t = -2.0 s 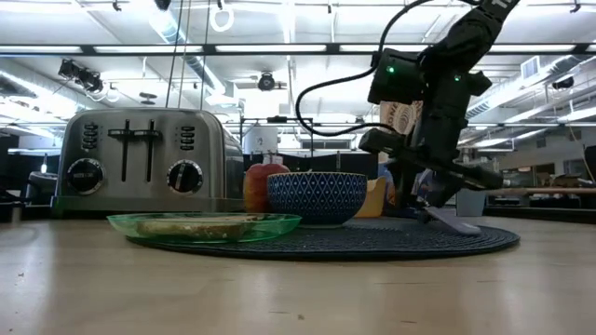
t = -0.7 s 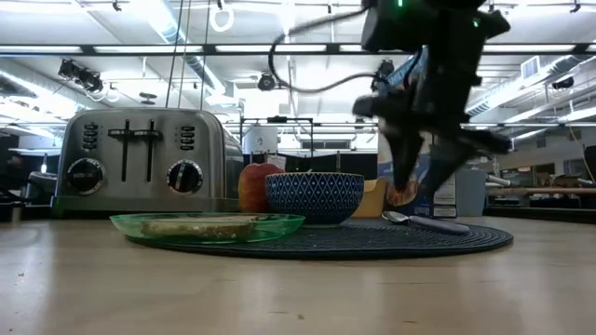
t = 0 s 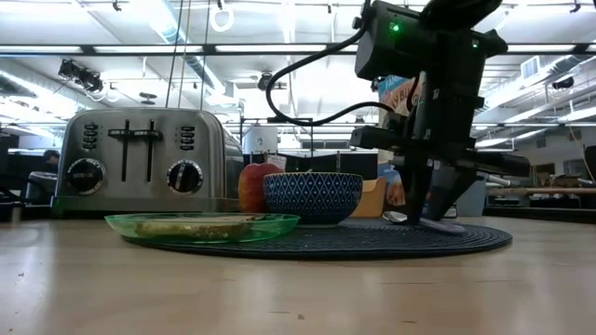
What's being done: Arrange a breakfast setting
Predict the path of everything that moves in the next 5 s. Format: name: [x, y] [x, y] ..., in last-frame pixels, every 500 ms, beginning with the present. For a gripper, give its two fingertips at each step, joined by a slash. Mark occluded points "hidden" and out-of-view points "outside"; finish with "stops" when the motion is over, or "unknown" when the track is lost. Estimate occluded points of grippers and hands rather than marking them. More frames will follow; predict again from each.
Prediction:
blue cereal box: [416, 139] [416, 139] [416, 139] [416, 139] [416, 139] [417, 139] [419, 138] [420, 138] [424, 138] [451, 151] [469, 165]
red translucent cup: hidden hidden hidden hidden hidden hidden hidden hidden hidden [6, 39] [192, 45]
robot's right gripper: [414, 230]/[428, 232] [411, 223]/[425, 226] [418, 225]/[434, 228] [409, 179]/[437, 186] [403, 73]/[420, 88] [414, 50]/[423, 65] [480, 13]/[478, 40] [492, 14]/[489, 41] [511, 35]/[509, 53] [505, 29]/[503, 47] [501, 37]/[502, 54]

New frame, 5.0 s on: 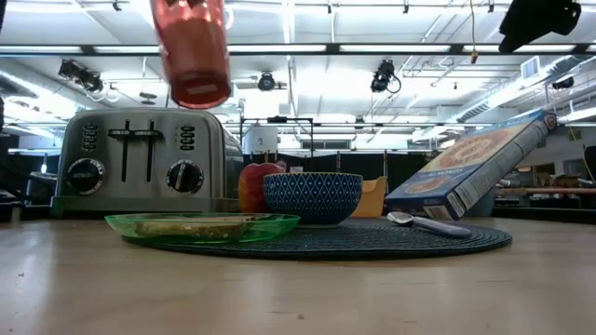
red translucent cup: [192, 45] [252, 24] [303, 48] [337, 102] [346, 143] [348, 153] [349, 162] [350, 165] [351, 168] [354, 169] [359, 169]
robot's left gripper: outside [231, 7]/[231, 5] [303, 5]/[303, 4] [328, 87]/[327, 87] [335, 138]/[335, 139] [337, 147]/[336, 148] [338, 156]/[337, 156] [340, 155]/[339, 155] [343, 154]/[340, 155] [340, 145]/[335, 145] [332, 95]/[329, 92]
robot's right gripper: [501, 37]/[502, 54] [469, 34]/[474, 52] [448, 53]/[457, 66] [445, 56]/[456, 68] [444, 55]/[457, 69] [445, 55]/[458, 69] [445, 55]/[458, 69] [445, 55]/[458, 69] [446, 54]/[459, 69] [446, 55]/[459, 69] [437, 57]/[452, 69]

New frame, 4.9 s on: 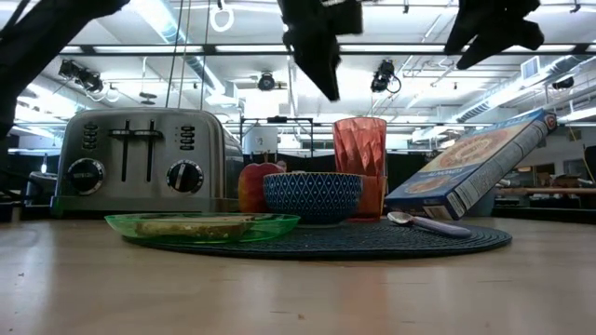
blue cereal box: [469, 165] [469, 165] [469, 165] [460, 171] [450, 177] [444, 179] [441, 180] [433, 167] [422, 147] [414, 139] [413, 139]
robot's left gripper: [338, 106]/[334, 104] [308, 12]/outside outside outside outside outside outside outside outside outside outside
robot's right gripper: [444, 59]/[458, 71] [471, 76]/[492, 79] [494, 121]/[537, 136] [507, 151]/[548, 175] [465, 146]/[491, 170] [468, 163]/[494, 187] [452, 171]/[477, 193] [443, 158]/[454, 168] [436, 138]/[445, 139] [426, 145]/[439, 147] [423, 157]/[441, 161]

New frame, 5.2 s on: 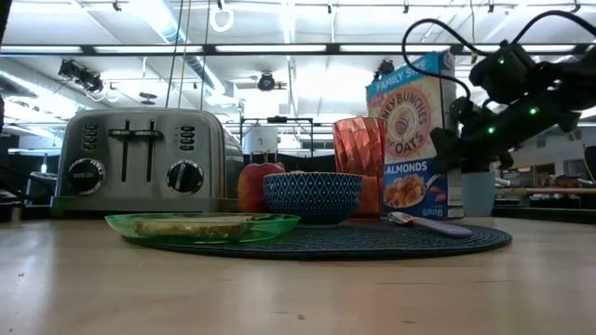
robot's left gripper: outside outside outside outside outside outside outside outside outside [133, 22]/[131, 20] [132, 39]/[130, 37]
robot's right gripper: [427, 175]/[442, 177] [427, 183]/[440, 184] [417, 161]/[438, 169] [415, 119]/[436, 129] [423, 42]/[442, 57] outside outside outside [453, 12]/[451, 18] [458, 27]/[455, 31] [485, 8]/[481, 11]

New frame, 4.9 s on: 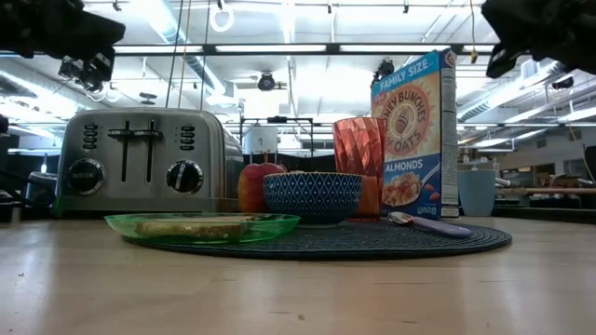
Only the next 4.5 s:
blue cereal box: [415, 139] [415, 139] [415, 139] [415, 139] [416, 139] [421, 141] [431, 147] [441, 161] [450, 172] [450, 172]
robot's left gripper: [128, 35]/[126, 33] [128, 46]/[125, 43] [145, 76]/[144, 75] stops
robot's right gripper: [480, 4]/[477, 8] [488, 8]/[484, 11] [482, 55]/[479, 58] stops

